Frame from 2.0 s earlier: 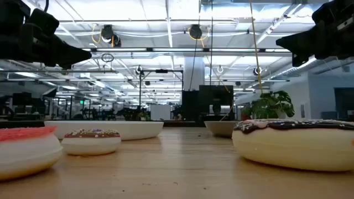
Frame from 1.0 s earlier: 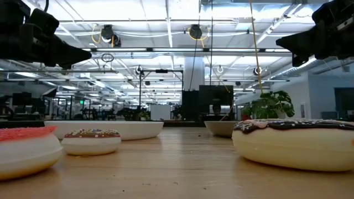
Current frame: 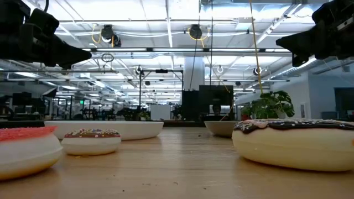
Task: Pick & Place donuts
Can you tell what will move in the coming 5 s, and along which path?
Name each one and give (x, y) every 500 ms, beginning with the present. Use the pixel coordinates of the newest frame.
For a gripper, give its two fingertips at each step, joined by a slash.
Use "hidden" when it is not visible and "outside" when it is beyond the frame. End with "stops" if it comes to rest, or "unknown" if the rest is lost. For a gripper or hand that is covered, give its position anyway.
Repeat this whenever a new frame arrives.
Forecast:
robot's left gripper: (93, 55)/(91, 54) (93, 55)/(91, 54) (93, 55)/(91, 54) (93, 55)/(91, 54) (93, 55)/(91, 54) (93, 55)/(91, 54) (93, 47)/(92, 46) (94, 50)/(94, 48) (95, 52)/(95, 50) (95, 51)/(95, 50) (95, 48)/(95, 47)
robot's right gripper: (283, 57)/(283, 57) (283, 57)/(283, 57) (283, 57)/(283, 57) (283, 57)/(283, 57) (283, 57)/(283, 57) (283, 57)/(283, 57) (283, 57)/(283, 57) (284, 60)/(284, 60) (284, 51)/(284, 51) (301, 14)/(301, 14) outside

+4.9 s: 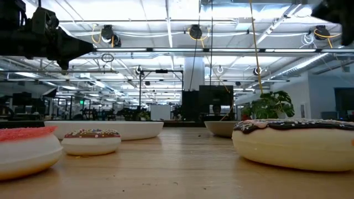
pale pink frosted donut: hidden hidden hidden hidden hidden hidden (346, 1) (340, 4) (323, 12) (256, 43) (246, 76)
robot's right gripper: outside outside outside outside outside outside outside outside (331, 19)/(330, 20) (249, 54)/(249, 54) (235, 85)/(235, 85)

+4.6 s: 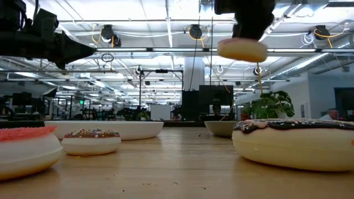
pale pink frosted donut: (242, 50) (247, 83) (252, 116) (252, 117) (252, 119) (252, 120) (252, 124) stops
robot's right gripper: (240, 61)/(240, 62) (240, 94)/(240, 94) (252, 125)/(252, 125) (252, 128)/(252, 128) (252, 128)/(251, 127) (252, 128)/(250, 126) (248, 109)/(247, 108) (250, 63)/(245, 66) (250, 65)/(247, 66) (257, 72)/(257, 72) (281, 64)/(281, 64)

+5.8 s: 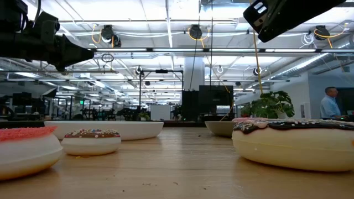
dark chocolate sprinkled donut: (297, 144) (297, 144) (297, 144) (297, 144) (297, 144) (297, 144) (296, 139) (269, 49) (259, 58) (253, 98) (249, 122)
robot's right gripper: (267, 37)/(267, 37) (239, 7)/(238, 7) (241, 55)/(241, 55) (261, 87)/(236, 87) (281, 132)/(243, 124) (287, 166)/(250, 154) (276, 160)/(272, 159) (252, 43)/(252, 44) (236, 75)/(235, 76) (242, 122)/(242, 123) (246, 132)/(245, 132)

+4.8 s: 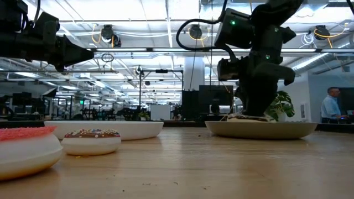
robot's right gripper: (249, 133)/(248, 133) (247, 132)/(246, 132) (245, 130)/(241, 131) (235, 110)/(232, 111) (255, 66)/(248, 73) (257, 89)/(255, 89) (246, 90)/(246, 90) (254, 33)/(254, 34) outside outside outside

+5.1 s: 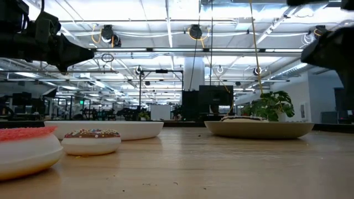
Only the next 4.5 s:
dark chocolate sprinkled donut: (244, 123) (244, 123) (244, 123) (244, 123) (244, 123) (244, 123) (239, 123) (234, 123) (230, 123) (230, 123)
blue frosted donut: hidden hidden hidden (313, 48) (301, 97) (285, 113) (283, 114) (280, 116) (278, 118) (278, 118)
beige shallow plate: (259, 130) (259, 130) (259, 130) (259, 130) (259, 130) (259, 130) (256, 130) (252, 130) (249, 130) (249, 130)
robot's right gripper: outside outside outside (296, 55)/(295, 56) (304, 103)/(304, 103) (291, 120)/(291, 120) (295, 129)/(295, 129) (289, 128)/(291, 128) (277, 115)/(280, 117) (264, 73)/(263, 76)

